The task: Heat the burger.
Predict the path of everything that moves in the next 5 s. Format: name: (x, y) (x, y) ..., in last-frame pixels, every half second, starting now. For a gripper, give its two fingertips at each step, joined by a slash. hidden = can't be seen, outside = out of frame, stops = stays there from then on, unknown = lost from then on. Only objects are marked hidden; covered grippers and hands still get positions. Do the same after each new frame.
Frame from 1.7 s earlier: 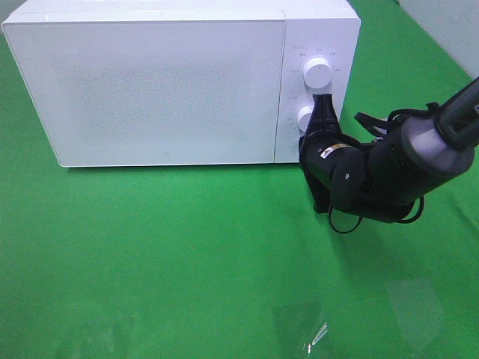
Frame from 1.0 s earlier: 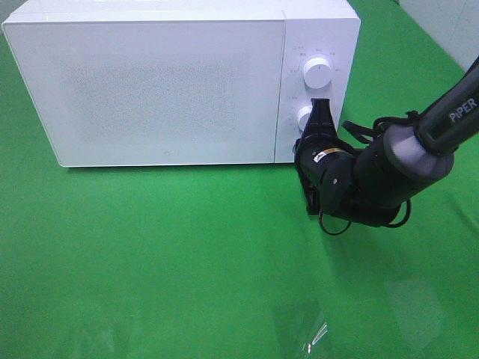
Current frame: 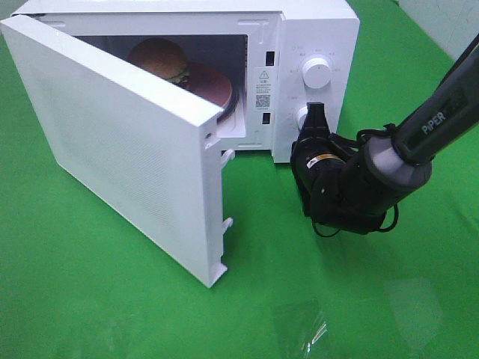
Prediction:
white microwave door: (123, 147) (92, 165) (86, 169) stops
right gripper: (302, 145)/(302, 152) (302, 145)/(302, 152) (290, 152)/(291, 159) (292, 152)/(295, 159) (326, 156)/(329, 163) (351, 152)/(356, 160) (367, 148)/(374, 156) (362, 154)/(368, 160) (356, 159)/(363, 163) (336, 164)/(342, 168) (292, 170)/(300, 174)

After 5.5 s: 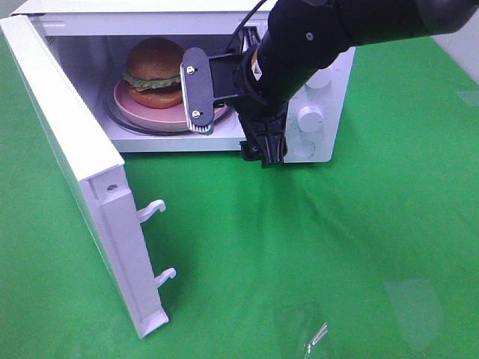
burger: (157, 73) (157, 73) (157, 73) (157, 73) (157, 73) (157, 73) (161, 74) (171, 74) (180, 75) (171, 82) (163, 78)
pink plate: (173, 96) (173, 96) (173, 96) (173, 96) (173, 96) (173, 96) (175, 96) (182, 98) (188, 100) (182, 108) (177, 107)
right gripper: (242, 145)/(246, 157) (223, 141)/(226, 154) (203, 136)/(206, 150) (184, 132)/(186, 147) (181, 124)/(182, 146) (178, 120)/(179, 143) (178, 120)/(179, 137) (177, 122)/(178, 134) (177, 123)/(177, 132) (194, 129)/(195, 138) (206, 128)/(208, 137)

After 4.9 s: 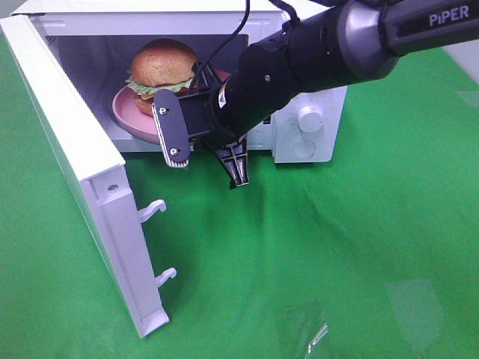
burger: (164, 78) (162, 81) (172, 90) (210, 103) (255, 107) (322, 97) (395, 84) (460, 86) hidden hidden hidden
pink plate: (177, 106) (176, 111) (189, 121) (226, 137) (271, 145) (336, 139) (405, 130) (469, 121) (477, 116) hidden hidden
right gripper: (204, 127)/(206, 136) (213, 132)/(215, 141) (232, 141)/(234, 151) (274, 154)/(276, 164) (325, 161)/(326, 172) outside outside outside outside outside outside

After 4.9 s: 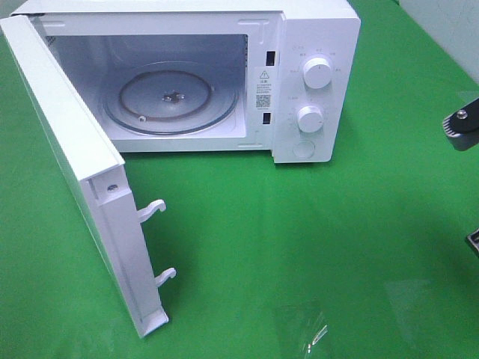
right gripper: outside (470, 243)/(474, 252) (460, 257)/(464, 269) (444, 240)/(452, 264) (427, 214)/(440, 253) outside outside outside outside outside outside

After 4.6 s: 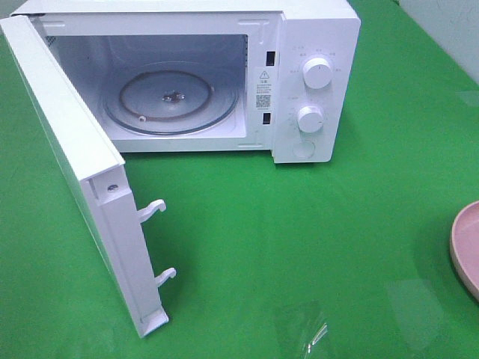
white microwave door: (86, 169) (86, 169) (86, 169) (86, 169) (86, 169) (86, 169) (86, 169) (91, 166) (105, 158) (118, 150) (147, 117)
left gripper: outside outside outside outside outside outside outside outside outside (95, 156)/(102, 206) (141, 128)/(154, 169)

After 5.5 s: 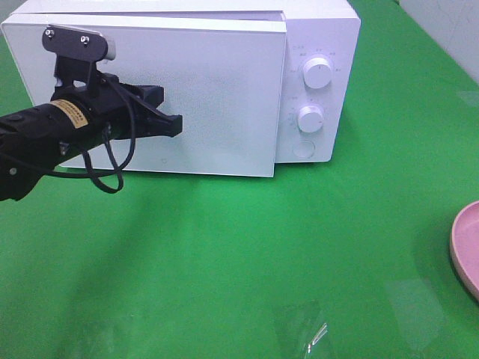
left gripper: (162, 94)/(180, 125) (195, 92)/(213, 120) (206, 92)/(223, 120) (206, 120)/(221, 130) (103, 194)/(114, 224) outside outside outside outside outside outside

